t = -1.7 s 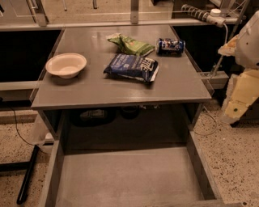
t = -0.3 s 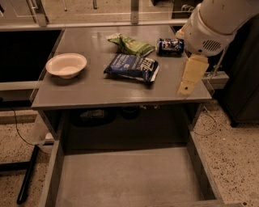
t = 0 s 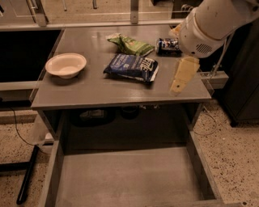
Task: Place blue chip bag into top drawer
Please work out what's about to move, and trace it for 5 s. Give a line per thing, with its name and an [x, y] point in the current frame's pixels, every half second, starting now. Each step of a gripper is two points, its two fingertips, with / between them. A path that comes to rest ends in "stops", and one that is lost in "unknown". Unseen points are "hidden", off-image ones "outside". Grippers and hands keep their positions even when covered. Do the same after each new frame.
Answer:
robot gripper with yellow fingers: [174, 95]/[170, 33] [161, 90]/[162, 33] [152, 87]/[155, 37] [146, 84]/[149, 43] [142, 83]/[145, 47] [135, 83]/[139, 49] [134, 80]/[136, 54] [132, 76]/[134, 59] [132, 72]/[133, 60] [132, 69]/[133, 60] [134, 68]/[135, 59]

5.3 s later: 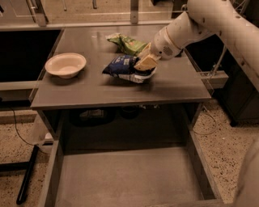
blue chip bag: [129, 69] [132, 71] [141, 83] [152, 100] [163, 117] [161, 131] [160, 144] [154, 149] [148, 153] [144, 152] [141, 153]
robot gripper with yellow fingers: [135, 68]/[137, 58] [139, 69]/[141, 58] [150, 81]/[151, 69] [163, 99]/[165, 85] [177, 117]/[178, 101] [174, 131]/[175, 116] [171, 145]/[172, 131] [164, 150]/[166, 137] [157, 156]/[160, 144] [152, 154]/[155, 143] [149, 156]/[152, 145]

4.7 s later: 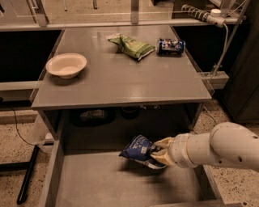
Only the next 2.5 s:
blue chip bag: [143, 152] [140, 154] [139, 154] [139, 155] [137, 165] [135, 175]
robot gripper with yellow fingers: [151, 155]/[154, 144] [148, 157]/[151, 146] [147, 157]/[151, 147] [147, 158]/[151, 147] [145, 168]/[155, 141] [144, 178]/[160, 135]

